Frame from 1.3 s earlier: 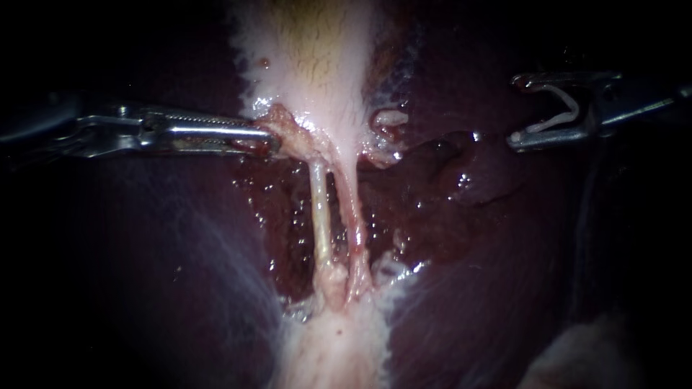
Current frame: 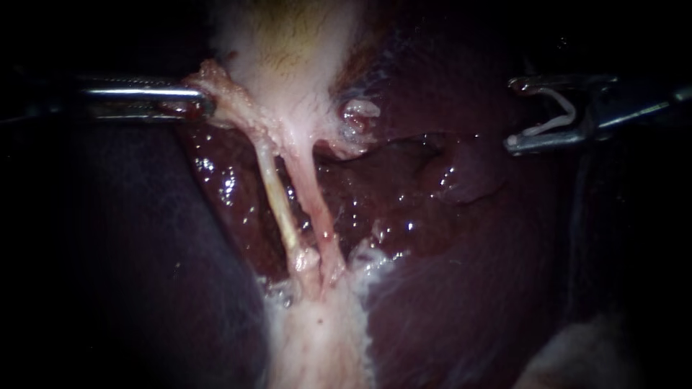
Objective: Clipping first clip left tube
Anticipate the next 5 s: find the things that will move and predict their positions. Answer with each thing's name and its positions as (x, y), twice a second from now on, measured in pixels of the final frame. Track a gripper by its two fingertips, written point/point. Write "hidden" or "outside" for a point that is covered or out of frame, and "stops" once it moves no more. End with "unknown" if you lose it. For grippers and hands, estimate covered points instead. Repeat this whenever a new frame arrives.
white surgical clip: (546, 113) (466, 178) (387, 242) (344, 249) (336, 242) (332, 240) (322, 250) (312, 261) (302, 273) (293, 300) (291, 308)
pale yellow tube: (280, 201) (282, 203) (284, 205) (285, 205) (286, 207) (285, 209) (287, 210) (288, 213) (289, 216) (283, 228) (281, 232)
left gripper: (214, 100)/(211, 112) (218, 103)/(214, 115) (221, 106)/(218, 118) (223, 108)/(220, 120) (226, 112)/(223, 123) (230, 115)/(227, 126) (235, 112)/(231, 125) (236, 108)/(233, 121) (238, 105)/(234, 117) (239, 102)/(235, 114) (242, 102)/(238, 113)
right gripper: (511, 85)/(508, 144) (432, 150)/(430, 210) (352, 214)/(351, 277) (312, 222)/(308, 285) (307, 216)/(302, 276) (304, 216)/(299, 272) (296, 226)/(293, 284) (282, 239)/(281, 296) (268, 251)/(269, 308) (255, 280)/(263, 339) (251, 291)/(261, 346)

